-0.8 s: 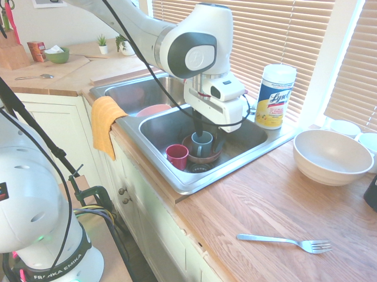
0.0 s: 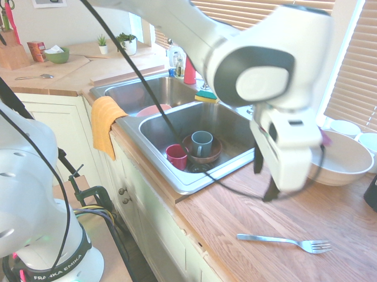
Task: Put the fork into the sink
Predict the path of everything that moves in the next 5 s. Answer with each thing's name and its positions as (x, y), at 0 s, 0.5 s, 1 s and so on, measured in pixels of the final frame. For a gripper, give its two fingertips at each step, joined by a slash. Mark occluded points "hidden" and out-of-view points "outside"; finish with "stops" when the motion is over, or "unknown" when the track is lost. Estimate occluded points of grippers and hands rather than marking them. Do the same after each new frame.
silver fork: (285, 242) (285, 242) (285, 242) (285, 242) (284, 243) (294, 204) (257, 116) (219, 127) (208, 151) (206, 164) hidden
gripper: (268, 197)/(257, 171) (289, 245)/(278, 211) (298, 256)/(286, 223) (293, 250)/(286, 230) (287, 246)/(284, 237) (297, 224)/(297, 224) (267, 100)/(267, 100) (217, 121)/(217, 121) (212, 153)/(212, 153) (211, 164)/(211, 164) (210, 170)/(210, 170)

